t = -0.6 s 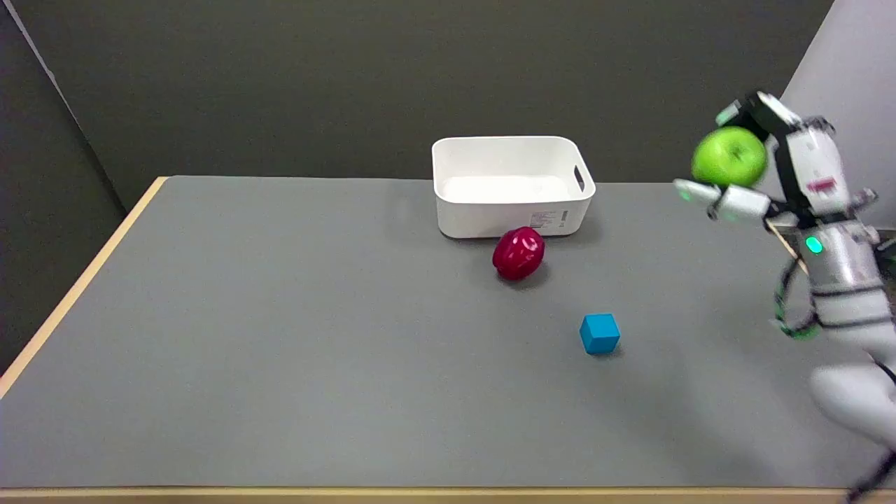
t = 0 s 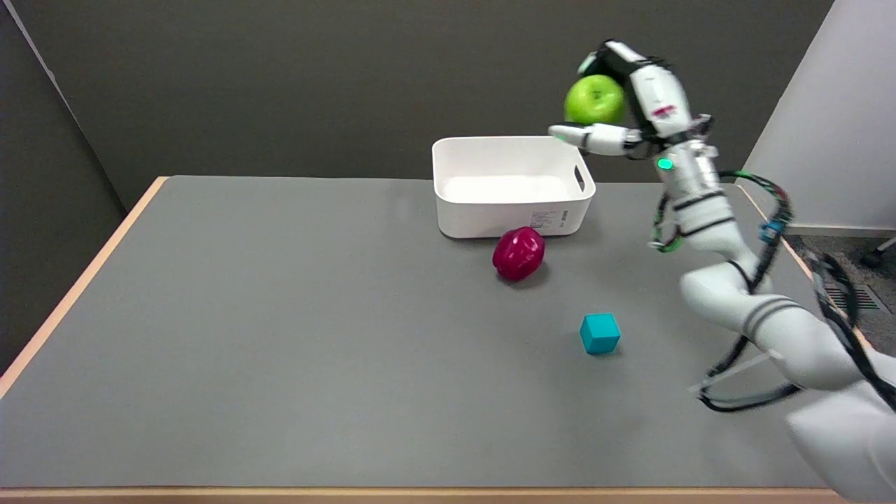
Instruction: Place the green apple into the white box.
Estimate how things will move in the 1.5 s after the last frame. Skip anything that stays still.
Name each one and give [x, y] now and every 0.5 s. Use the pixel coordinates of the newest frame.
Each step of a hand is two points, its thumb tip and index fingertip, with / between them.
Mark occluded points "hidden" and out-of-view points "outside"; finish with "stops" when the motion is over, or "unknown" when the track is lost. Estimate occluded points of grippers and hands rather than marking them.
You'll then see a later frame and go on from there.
green apple: [594, 102] [529, 119] [504, 169] [521, 172]
white robot hand: [552, 130]/[581, 70] [494, 144]/[521, 95] [482, 116]/[510, 70] [491, 98]/[515, 53]

